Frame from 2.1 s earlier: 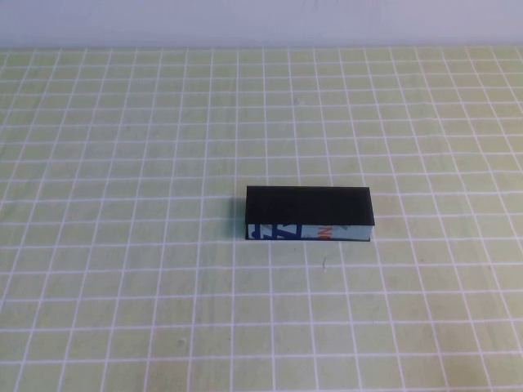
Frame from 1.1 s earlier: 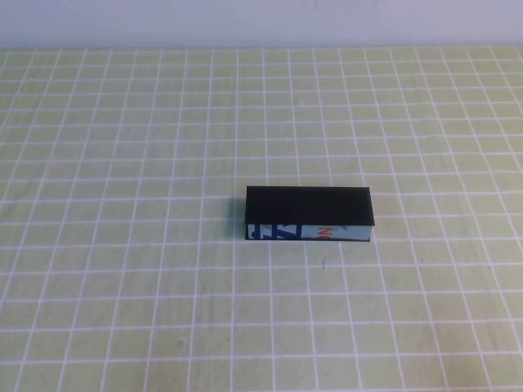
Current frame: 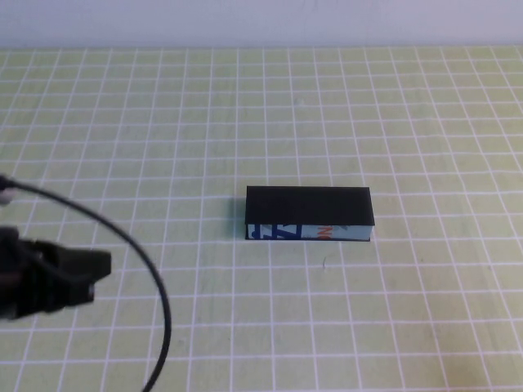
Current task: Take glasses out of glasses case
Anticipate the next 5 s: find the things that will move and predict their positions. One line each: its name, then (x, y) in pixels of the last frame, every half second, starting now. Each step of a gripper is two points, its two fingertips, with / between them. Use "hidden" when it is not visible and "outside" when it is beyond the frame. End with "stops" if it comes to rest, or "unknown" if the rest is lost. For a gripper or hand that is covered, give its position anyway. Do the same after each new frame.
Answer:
robot's left gripper: (99, 272)/(99, 272) (198, 133)/(198, 133) (293, 126)/(293, 126) (298, 166)/(298, 166) (293, 183)/(293, 183) (290, 187)/(290, 187) (282, 186)/(282, 186) (282, 187)/(282, 187) stops
robot's right gripper: outside outside outside outside (503, 293)/(503, 293) (389, 252)/(389, 252) (334, 252)/(340, 228) (319, 243)/(325, 218) (314, 238)/(319, 213) (311, 234)/(313, 216) (313, 231)/(314, 215)

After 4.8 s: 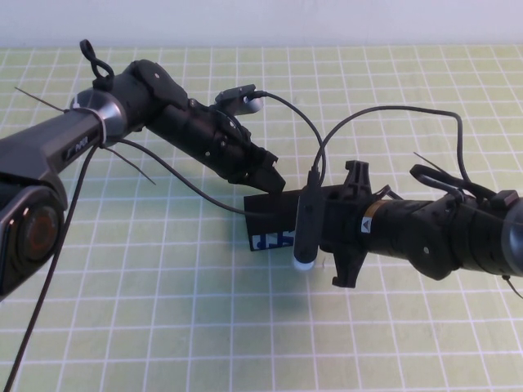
black glasses case with blue printed side: (310, 216) (306, 212) (304, 207) (302, 203) (302, 201) (302, 201) (303, 201) (304, 202) (305, 201) (305, 191) (305, 188)
robot's left gripper: (283, 190)/(283, 190) (280, 189)/(280, 189) (278, 185)/(278, 185) (241, 114)/(241, 114) (253, 214)/(253, 214) (264, 212)/(264, 212) (273, 202)/(273, 202) (271, 203)/(271, 203) (268, 202)/(268, 202) (268, 202)/(268, 202) (285, 176)/(285, 176)
robot's right gripper: (313, 229)/(315, 212) (311, 222)/(311, 214) (308, 199)/(309, 197) (307, 190)/(308, 189) (308, 188)/(308, 187) (308, 188)/(308, 187) (308, 188)/(309, 187) (308, 188)/(309, 187) (309, 171)/(311, 165) (334, 147)/(342, 139) (333, 144)/(342, 137)

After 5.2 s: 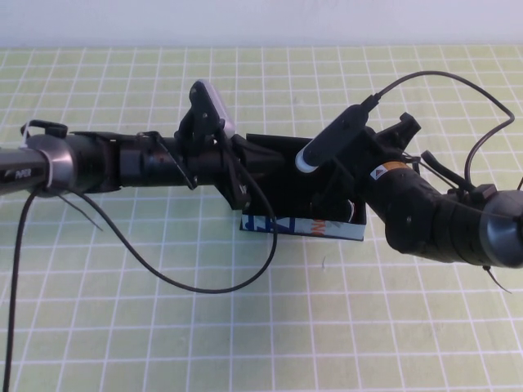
black glasses case with blue printed side: (305, 188) (302, 187) (302, 186) (302, 186) (301, 188) (301, 193) (302, 198) stops
black-framed glasses: (306, 210) (302, 210) (302, 210) (302, 210) (301, 211) (301, 216) (301, 222) (301, 223) (301, 223) (302, 222) (302, 217)
robot's left gripper: (284, 161)/(284, 162) (280, 161)/(280, 162) (279, 161)/(279, 161) (272, 185)/(272, 185) (266, 204)/(266, 204) (265, 213)/(265, 213) (266, 215)/(267, 215) (261, 188)/(261, 188) (222, 175)/(223, 175) stops
robot's right gripper: (333, 144)/(342, 137) (331, 142)/(339, 135) (307, 176)/(309, 174) (318, 145)/(318, 145) (316, 156)/(316, 156) (321, 171)/(321, 171) (301, 170)/(302, 169) (301, 220)/(306, 205) (296, 217)/(302, 201) (297, 219)/(301, 202) (298, 221)/(301, 207)

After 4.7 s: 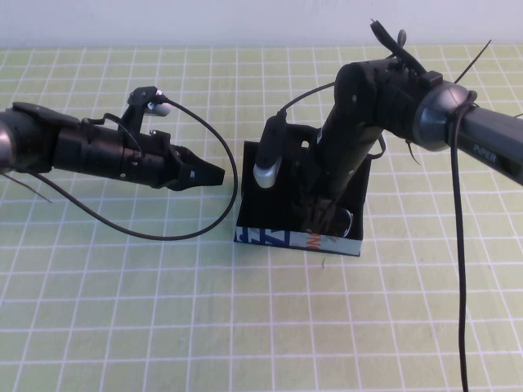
black-framed glasses: (302, 221) (302, 214) (304, 194) (385, 185) (445, 195) (426, 227) (420, 230) stops
robot's left gripper: (223, 178)/(223, 178) (224, 180)/(224, 180) (227, 182)/(227, 182) (222, 148)/(222, 148) (218, 141)/(218, 141) (216, 148)/(216, 148) (214, 143)/(214, 143) (189, 67)/(189, 67) (65, 97)/(65, 97) (9, 251)/(9, 251) outside
robot's right gripper: (297, 222)/(301, 205) (300, 218)/(301, 212) (295, 192)/(296, 191) (321, 123)/(322, 122) (439, 186)/(441, 186) (416, 220)/(418, 220) (409, 222)/(428, 224) (467, 212)/(477, 213) outside outside outside

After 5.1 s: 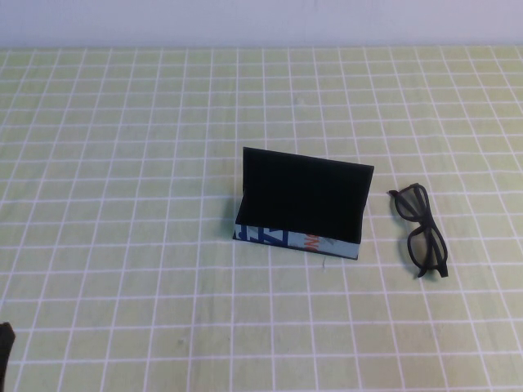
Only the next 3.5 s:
robot's left gripper: (3, 332)/(3, 332) (33, 344)/(33, 344) (34, 344)/(34, 344) (34, 344)/(34, 344) (34, 344)/(34, 344) (34, 344)/(34, 344) outside outside

